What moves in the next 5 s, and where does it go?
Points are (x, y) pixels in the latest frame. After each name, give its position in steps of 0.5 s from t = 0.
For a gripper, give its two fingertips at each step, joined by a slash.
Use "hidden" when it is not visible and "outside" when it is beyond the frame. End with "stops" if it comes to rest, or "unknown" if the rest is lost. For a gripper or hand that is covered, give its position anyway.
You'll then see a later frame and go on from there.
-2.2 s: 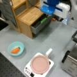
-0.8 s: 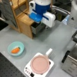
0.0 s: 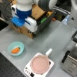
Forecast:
robot gripper: (20, 27)/(29, 32) (18, 29)/(26, 35) (15, 32)/(23, 38) (15, 36)/(22, 42) (15, 39)/(22, 45) (14, 41)/(22, 47) (13, 43)/(20, 49) (12, 45)/(19, 51) (13, 46)/(20, 52) stops

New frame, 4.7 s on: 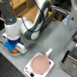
orange toy carrot: (16, 50) (16, 50) (16, 51) (17, 51) (18, 51) (19, 51) (26, 55) (33, 60) (38, 63) stops
turquoise bowl: (16, 49) (16, 49) (16, 49) (16, 49) (16, 49) (18, 48) stops
robot gripper: (13, 47)/(20, 52) (13, 46)/(20, 52) (14, 48)/(20, 52) (15, 49)/(20, 53) (16, 49)/(20, 53) (18, 49)/(21, 52) (24, 53)/(28, 56) (31, 58)/(35, 61) (37, 61)/(41, 64) (37, 62)/(42, 65) (36, 61)/(44, 66)

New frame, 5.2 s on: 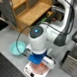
robot gripper: (35, 61)/(45, 67) (35, 58)/(46, 64) (36, 52)/(47, 58) (40, 40)/(51, 46) (46, 26)/(56, 32) (48, 20)/(57, 25) (46, 18)/(54, 23) (45, 18)/(53, 23) (44, 20)/(52, 24) (43, 21)/(51, 25) (44, 22)/(52, 26)

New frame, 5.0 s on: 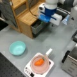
grey drawer: (40, 20) (42, 21) (45, 23) (46, 24) stops
green toy vegetable: (44, 21) (46, 22) (49, 24) (50, 25) (50, 25) (50, 25) (50, 25) hidden hidden hidden hidden
robot gripper: (44, 22)/(52, 26) (47, 24)/(56, 29) (50, 26)/(59, 31) (50, 27)/(59, 32) (48, 27)/(57, 32) (45, 26)/(55, 31) (43, 25)/(54, 30) (42, 28)/(52, 33) (41, 37)/(52, 43) (40, 45)/(51, 51) (38, 50)/(48, 56)

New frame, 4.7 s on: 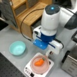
orange toy carrot: (40, 63) (40, 63) (40, 63) (40, 63) (40, 63) (40, 63) (40, 63) (40, 63) (40, 63) (39, 63) (39, 61)
robot gripper: (39, 48)/(50, 54) (36, 52)/(47, 58) (35, 56)/(45, 62) (34, 59)/(44, 65) (34, 60)/(44, 67) (34, 61)/(43, 68) (35, 62)/(44, 68) (35, 62)/(44, 68) (36, 62)/(44, 68) (37, 62)/(42, 66) (37, 60)/(42, 63)

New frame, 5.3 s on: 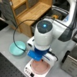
orange toy carrot: (38, 59) (39, 52) (40, 48) (43, 42) (44, 32) (44, 25) (43, 24) (42, 24) stops
robot gripper: (37, 58)/(42, 61) (37, 51)/(42, 52) (38, 48)/(43, 47) (40, 43)/(44, 40) (41, 33)/(45, 30) (42, 27)/(45, 23) (40, 25)/(44, 21) (40, 25)/(44, 21) (39, 26)/(45, 20) (38, 26)/(46, 19) (37, 26)/(45, 19)

